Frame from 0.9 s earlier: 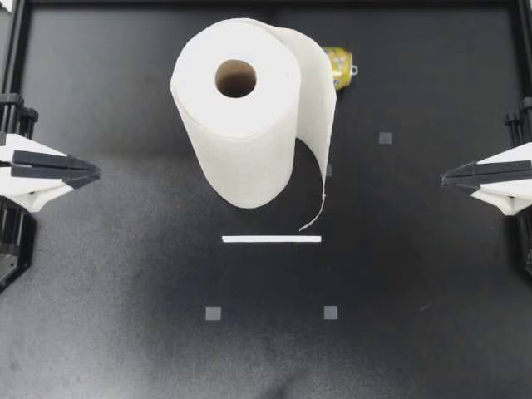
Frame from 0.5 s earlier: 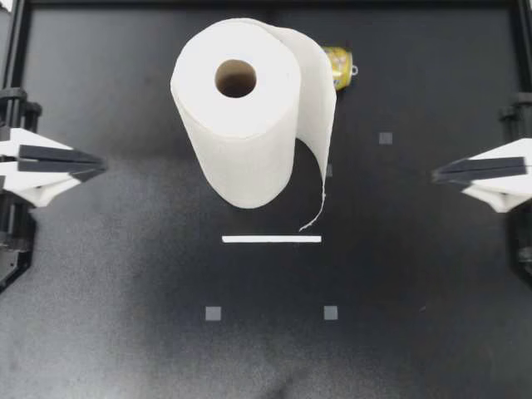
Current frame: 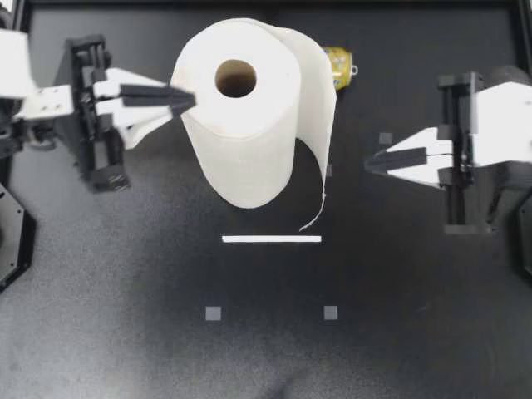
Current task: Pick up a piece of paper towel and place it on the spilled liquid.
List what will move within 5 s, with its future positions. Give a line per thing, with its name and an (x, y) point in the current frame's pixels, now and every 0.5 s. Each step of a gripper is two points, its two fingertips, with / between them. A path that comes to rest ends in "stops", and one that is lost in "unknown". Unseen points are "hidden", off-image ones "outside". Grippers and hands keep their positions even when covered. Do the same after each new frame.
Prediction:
white paper towel sheet: (317, 116) (317, 116) (317, 117) (318, 118) (320, 121) (326, 131) (336, 131) (359, 114) (393, 96) (428, 78) (421, 98)
left gripper: (195, 98)/(195, 103) (213, 78)/(213, 84) stops
right gripper: (365, 167)/(365, 162) (371, 123)/(373, 117) (335, 160)/(357, 141) (312, 137)/(362, 114) (311, 100)/(356, 81) (326, 107)/(345, 98) (352, 115)/(355, 111) (390, 116)/(394, 112) (425, 102)/(429, 98) (459, 88)/(463, 83) (452, 81)/(456, 77)

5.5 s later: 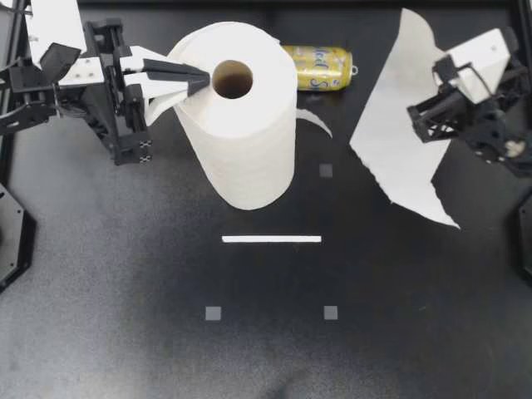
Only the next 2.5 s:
white paper towel sheet: (405, 127) (386, 117) (380, 116) (380, 125) stops
left gripper: (210, 76)/(210, 82) (210, 76)/(210, 82) (210, 76)/(210, 82) (210, 75)/(210, 81) (208, 76)/(208, 82) (200, 81)/(200, 87)
right gripper: (435, 77)/(438, 73) (386, 66)/(389, 62) (376, 62)/(379, 57) (375, 65)/(384, 49) (381, 57)/(390, 40) (373, 67)/(389, 52)

